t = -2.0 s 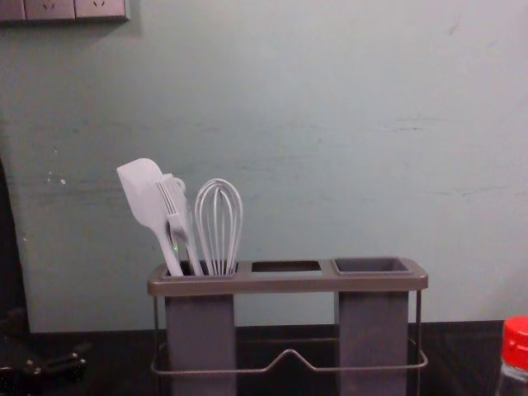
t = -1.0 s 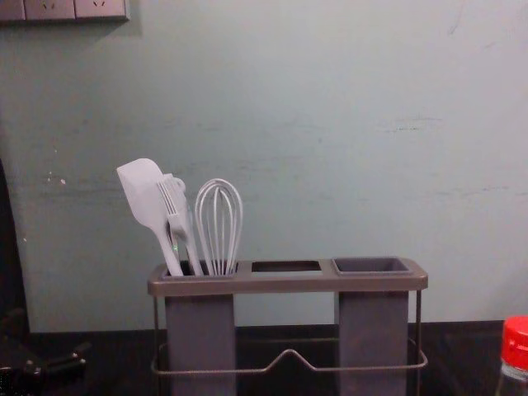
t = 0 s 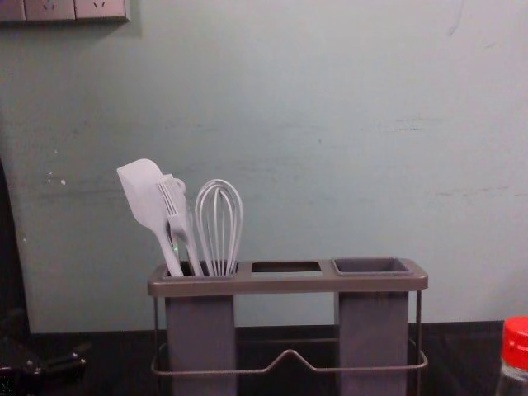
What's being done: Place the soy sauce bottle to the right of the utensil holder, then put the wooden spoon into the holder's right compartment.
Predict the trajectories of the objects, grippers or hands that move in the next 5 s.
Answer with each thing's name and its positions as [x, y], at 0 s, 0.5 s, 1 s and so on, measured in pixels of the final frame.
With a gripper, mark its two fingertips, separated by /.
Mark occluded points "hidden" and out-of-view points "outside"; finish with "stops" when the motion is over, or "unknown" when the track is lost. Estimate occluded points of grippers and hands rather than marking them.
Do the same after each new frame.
soy sauce bottle with red cap: [515, 371] [515, 371] [515, 371] [515, 371] [515, 371] [517, 375] [521, 380] [526, 383] [516, 338] [486, 332] [474, 334]
right gripper: outside outside outside outside [466, 347]/[519, 312] [478, 331]/[517, 304] [497, 310]/[523, 290] [517, 291]/[526, 276] [498, 264]/[526, 252] [459, 256]/[486, 247] [449, 258]/[477, 251]

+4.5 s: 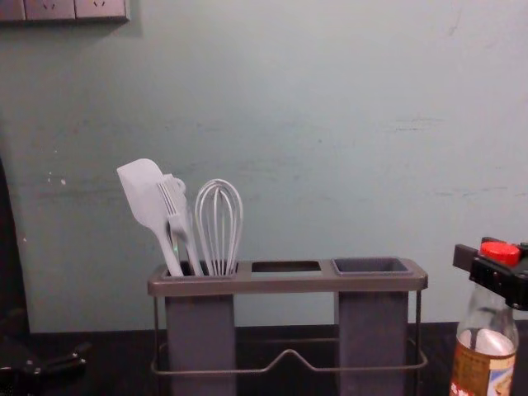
soy sauce bottle with red cap: [486, 332] [474, 334] [463, 337] [454, 337] stops
right gripper: [459, 256]/[486, 247] [449, 258]/[477, 251] [439, 261]/[468, 254] [429, 233]/[480, 224] [425, 203]/[486, 191] [386, 252]/[446, 226] [342, 352]/[402, 308] [332, 380]/[394, 335] outside outside outside

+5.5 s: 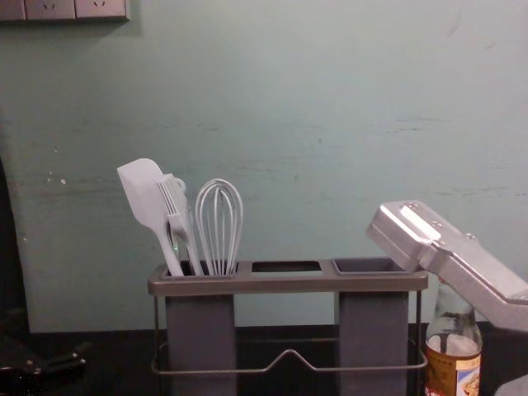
wooden spoon: hidden hidden hidden hidden hidden hidden [375, 388] [454, 342] [483, 274] [482, 273] [469, 249]
right gripper: outside outside outside outside outside outside [332, 394]/[394, 391] [355, 288]/[425, 249] [397, 198]/[483, 163] [395, 197]/[481, 162] [384, 171]/[467, 138]

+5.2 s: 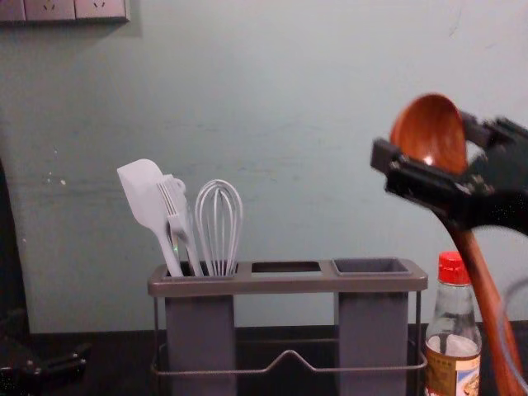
wooden spoon: [460, 233] [399, 142] [378, 153] [357, 165] [353, 194] [361, 228] [362, 257] [356, 285] stops
right gripper: [378, 154]/[459, 123] [332, 78]/[403, 52] [315, 89]/[381, 63] [297, 100]/[359, 73] [295, 128]/[354, 102] [303, 163]/[363, 137] [311, 162]/[374, 137] [318, 140]/[386, 116] [419, 68]/[495, 48] [490, 164]/[519, 149] [520, 241]/[526, 233]

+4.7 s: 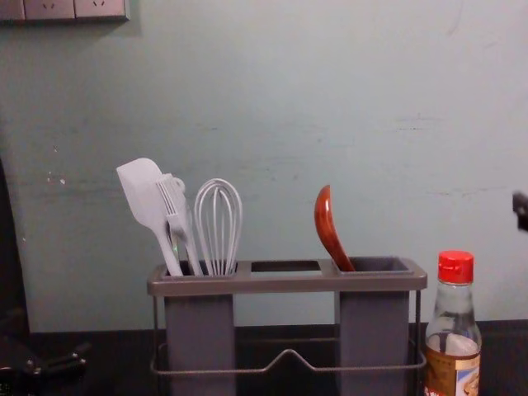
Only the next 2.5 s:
right gripper: [518, 202]/[526, 190] [522, 267]/[526, 262] [517, 291]/[526, 286] stops

